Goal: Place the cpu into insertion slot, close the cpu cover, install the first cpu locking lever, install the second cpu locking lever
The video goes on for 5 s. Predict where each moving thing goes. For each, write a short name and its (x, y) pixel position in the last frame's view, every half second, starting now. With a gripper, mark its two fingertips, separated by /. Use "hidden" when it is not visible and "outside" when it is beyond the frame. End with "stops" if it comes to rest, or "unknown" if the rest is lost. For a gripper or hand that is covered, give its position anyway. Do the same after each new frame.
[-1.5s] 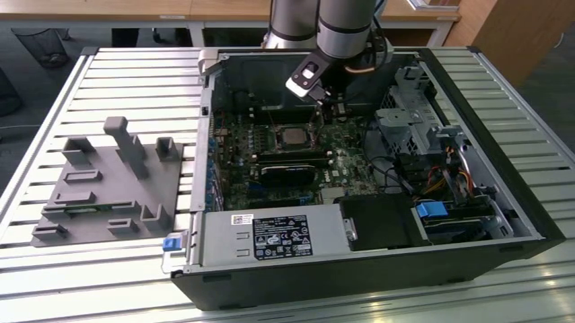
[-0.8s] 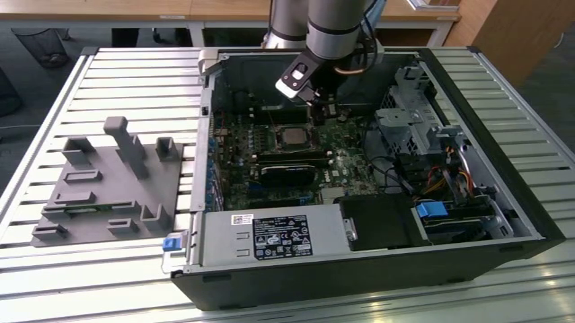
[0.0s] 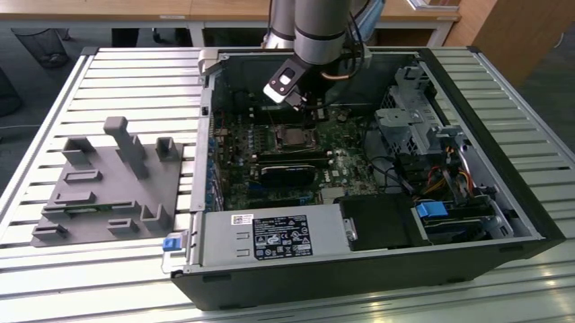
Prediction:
metal CPU socket cover: (304, 127) (300, 129) (297, 131) (295, 133) stops
gripper: (310, 134)/(310, 134) (302, 136)/(302, 135) (295, 137)/(295, 136) (291, 138)/(291, 138) (288, 139)/(288, 139) stops

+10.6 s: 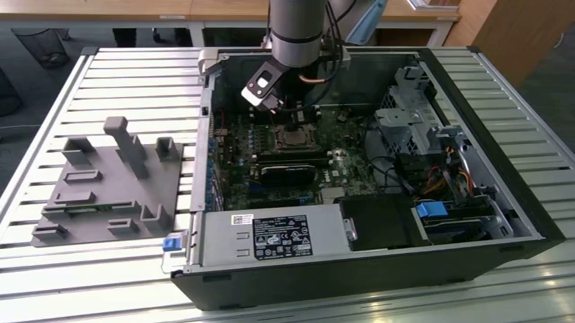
gripper: (293, 137)/(293, 137) (293, 135)/(293, 135) (293, 133)/(293, 133) (293, 131)/(293, 131) (293, 126)/(293, 126) (294, 120)/(294, 119) stops

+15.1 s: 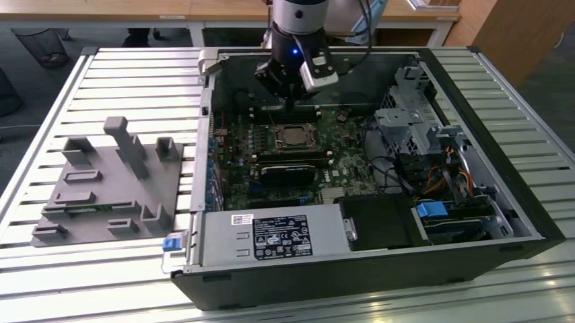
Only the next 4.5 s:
gripper: (290, 119)/(290, 119) (290, 120)/(290, 120) (290, 120)/(289, 120) (289, 120)/(289, 120) (287, 120)/(286, 120) (284, 121)/(284, 121) (281, 121)/(281, 121) (279, 122)/(279, 122) (276, 123)/(275, 123) (271, 124)/(271, 124)

